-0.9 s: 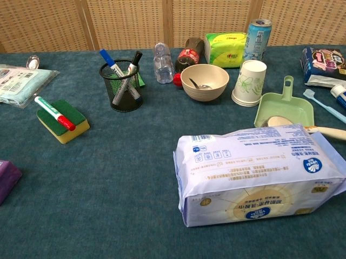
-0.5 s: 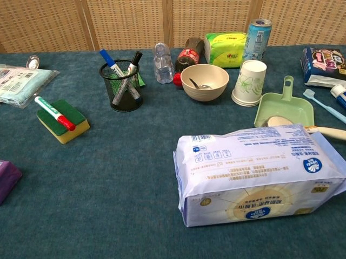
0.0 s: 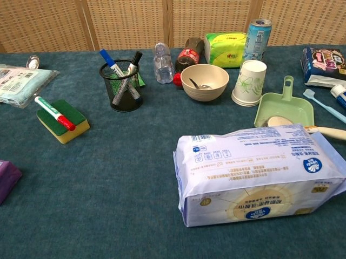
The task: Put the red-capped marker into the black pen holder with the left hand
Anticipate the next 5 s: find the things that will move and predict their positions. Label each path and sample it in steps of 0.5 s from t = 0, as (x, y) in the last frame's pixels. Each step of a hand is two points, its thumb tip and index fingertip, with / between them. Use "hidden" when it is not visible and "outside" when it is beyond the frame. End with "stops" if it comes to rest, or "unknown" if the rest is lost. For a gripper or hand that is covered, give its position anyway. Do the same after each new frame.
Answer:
red-capped marker: (55, 113) (55, 113) (55, 113) (55, 113) (55, 113) (56, 115) (55, 110) (54, 90) (57, 34) (91, 11) (104, 25)
left robot hand: outside (0, 103)/(16, 82) (20, 107)/(36, 88) (37, 114)/(53, 96) (47, 118)/(61, 101) (54, 121)/(62, 109) (56, 117)/(60, 108) (57, 98)/(58, 87) (64, 38)/(59, 26) (94, 4)/(86, 1) (108, 20)/(98, 10)

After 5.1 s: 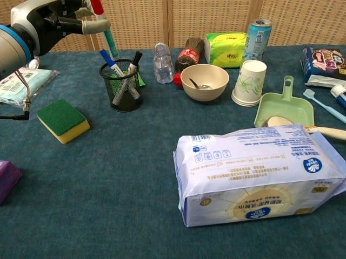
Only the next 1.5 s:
red-capped marker: (105, 29) (112, 50) (116, 77) (112, 80)
left robot hand: (109, 24)/(99, 13) (114, 34)/(108, 21) (107, 22)/(107, 12) (94, 4)/(93, 0)

